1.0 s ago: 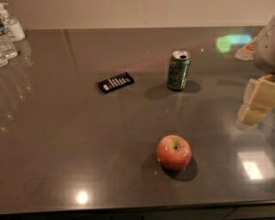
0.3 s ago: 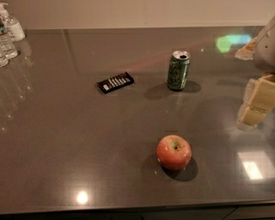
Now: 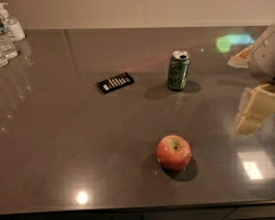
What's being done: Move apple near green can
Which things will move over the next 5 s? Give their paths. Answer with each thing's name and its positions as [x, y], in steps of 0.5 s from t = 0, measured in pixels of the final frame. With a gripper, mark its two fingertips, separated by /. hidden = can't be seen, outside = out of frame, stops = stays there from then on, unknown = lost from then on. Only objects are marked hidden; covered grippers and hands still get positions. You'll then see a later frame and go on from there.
red apple: [174, 153] [174, 153] [174, 153] [174, 153] [174, 153] [174, 153] [174, 153] [178, 148] [182, 143] [188, 124] [193, 105]
robot gripper: [229, 64]/[235, 136] [208, 87]/[222, 167] [192, 105]/[211, 194] [182, 113]/[200, 199] [176, 116]/[192, 199] [172, 121]/[186, 197] [167, 128]/[178, 190] [171, 127]/[178, 176] [174, 126]/[178, 162] [181, 109]/[183, 141] [188, 92]/[188, 120]

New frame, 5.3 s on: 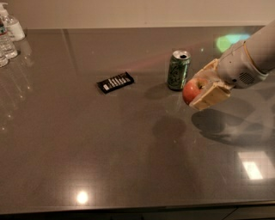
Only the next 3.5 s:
red apple: [197, 92] [195, 90] [193, 88] [191, 87] [191, 88] [192, 88] stops
robot gripper: [192, 80]/[191, 106] [190, 78]/[189, 103] [189, 77]/[187, 100] [188, 76]/[185, 99] [187, 78]/[185, 99] [189, 76]/[185, 101] [193, 71]/[189, 105] [198, 66]/[192, 109]

